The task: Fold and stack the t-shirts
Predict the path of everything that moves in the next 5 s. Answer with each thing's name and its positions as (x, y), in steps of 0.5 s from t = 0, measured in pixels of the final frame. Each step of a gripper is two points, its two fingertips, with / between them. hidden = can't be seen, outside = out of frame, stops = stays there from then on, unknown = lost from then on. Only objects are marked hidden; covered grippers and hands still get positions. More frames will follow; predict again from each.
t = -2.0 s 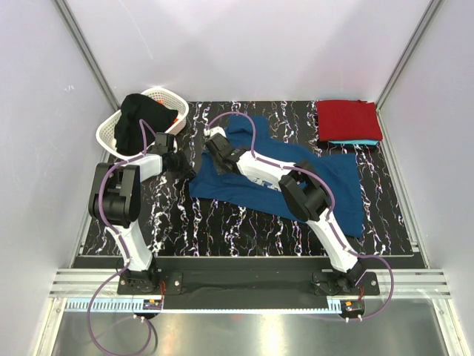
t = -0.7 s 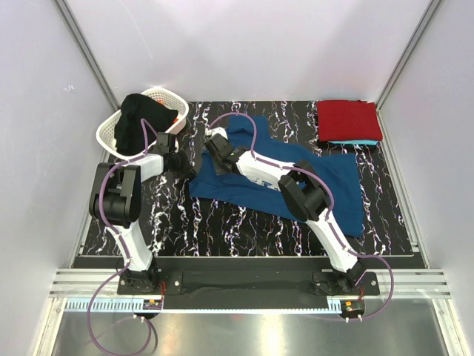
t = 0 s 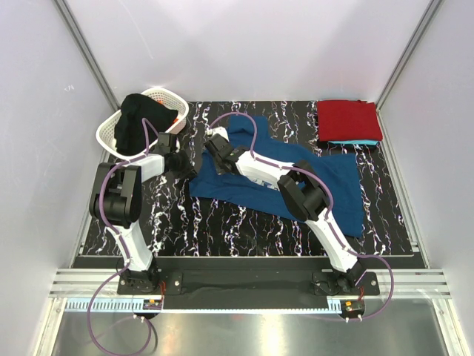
left gripper: (192, 179)/(197, 174) (192, 179)/(197, 174) (191, 179)/(196, 175) (190, 179)/(196, 175) (190, 179)/(195, 175) (187, 175)/(196, 170) (193, 187)/(200, 183) (193, 186)/(197, 183) stops
right gripper: (221, 175)/(216, 171) (221, 175)/(216, 171) (224, 173)/(219, 169) (227, 171)/(222, 168) (230, 169)/(226, 166) (231, 169)/(224, 164) (230, 181)/(220, 167) (231, 181)/(220, 167) (236, 179)/(230, 173) (249, 171)/(244, 168) (258, 171)/(254, 168)

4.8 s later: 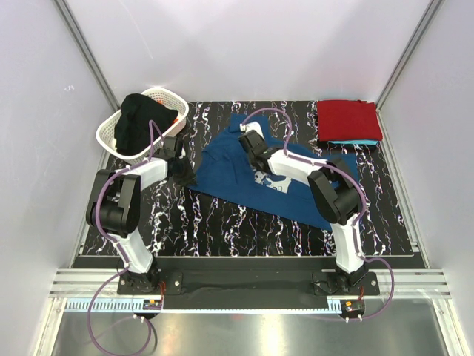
blue t-shirt with white print: (276, 178) (275, 178) (274, 179) (272, 179) (272, 179) (271, 179) (263, 183) (261, 183) stops
left gripper: (192, 186)/(196, 183) (190, 188)/(194, 185) (188, 190)/(192, 187) (184, 188)/(190, 184) (187, 187)/(198, 184) (188, 196)/(196, 193) (178, 202)/(185, 199) (178, 200)/(190, 196) (177, 210)/(188, 204) (182, 183)/(191, 176) (189, 173)/(198, 168)
right gripper: (256, 171)/(252, 168) (261, 171)/(256, 168) (265, 171)/(261, 168) (264, 167)/(256, 165) (281, 194)/(268, 190) (297, 214)/(283, 210) (306, 219)/(289, 213) (304, 212)/(287, 206) (308, 212)/(291, 206) (293, 167)/(281, 161) (258, 129)/(250, 124)

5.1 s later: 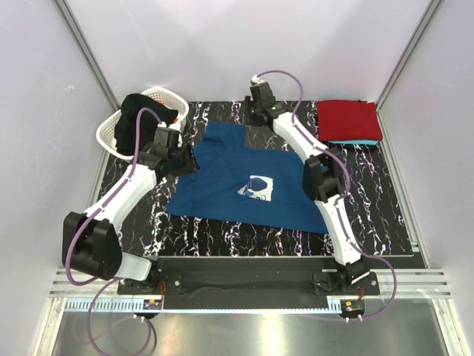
left gripper: (190, 174)/(199, 169) (193, 175)/(201, 171) (194, 173)/(203, 170) (195, 172)/(204, 169) (195, 171)/(204, 168) (193, 169)/(201, 166) (191, 165)/(201, 161) (197, 162)/(207, 158) (200, 163)/(207, 160) (203, 164)/(207, 161) (203, 158)/(206, 156)
right gripper: (252, 125)/(245, 119) (247, 133)/(241, 127) (247, 134)/(242, 127) (246, 130)/(242, 124) (245, 125)/(242, 120) (236, 130)/(232, 126) (236, 147)/(233, 144) (240, 158)/(236, 155) (257, 148)/(249, 143) (283, 149)/(275, 144) (321, 159)/(312, 150)

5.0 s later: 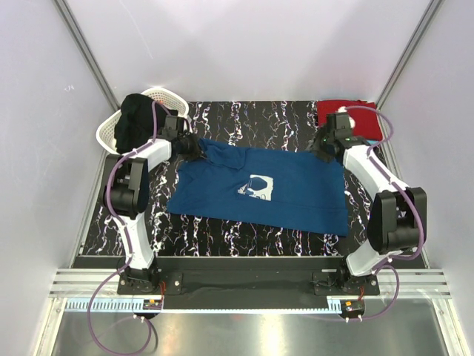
blue t-shirt with white print: (259, 187) (259, 188) (259, 188) (259, 188) (259, 188) (259, 188) (259, 189) (259, 192) (258, 195) stops
left gripper: (203, 159)/(206, 156) (207, 154)/(210, 152) (210, 158)/(213, 156) (210, 158)/(213, 156) (210, 158)/(212, 156) (207, 157)/(209, 155) (197, 155)/(200, 153) (193, 158)/(195, 155) (191, 166)/(194, 163) (188, 180)/(191, 178) (186, 183)/(188, 181)
right gripper: (320, 159)/(311, 151) (338, 156)/(330, 147) (343, 152)/(336, 142) (342, 154)/(336, 145) (343, 156)/(339, 149) (343, 156)/(340, 152) (342, 159)/(339, 155) (345, 166)/(342, 162) (346, 175)/(342, 171) (347, 184)/(343, 181) (348, 188)/(344, 184)

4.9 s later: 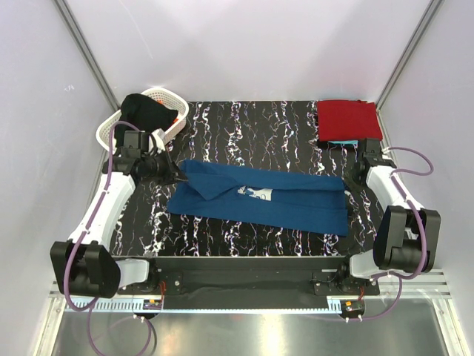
left gripper: (186, 182)/(188, 179) (185, 193)/(187, 191) (185, 202)/(187, 200) (186, 205)/(188, 203) stops
right gripper: (348, 187)/(344, 183) (346, 195)/(342, 190) (344, 201)/(340, 195) (344, 202)/(339, 195) (343, 200)/(338, 193) (343, 193)/(338, 187) (343, 186)/(338, 180) stops

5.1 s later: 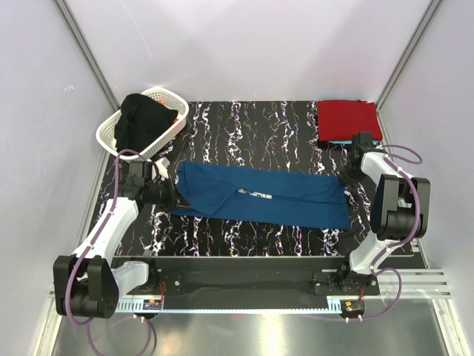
left gripper: (189, 207)/(191, 205) (189, 207)/(191, 204) (189, 206)/(191, 204) (190, 205)/(193, 202) (193, 190)/(196, 187) (193, 180)/(196, 177) (192, 176)/(196, 173) (193, 176)/(196, 174) (193, 177)/(196, 174) (193, 177)/(196, 174) (192, 184)/(195, 182)
right gripper: (344, 183)/(339, 177) (345, 181)/(340, 175) (344, 186)/(338, 179) (334, 194)/(326, 185) (253, 198)/(248, 191) (220, 209)/(215, 202) (213, 205)/(208, 197) (217, 207)/(212, 201) (214, 205)/(210, 200) (217, 206)/(213, 201) (226, 206)/(222, 202)

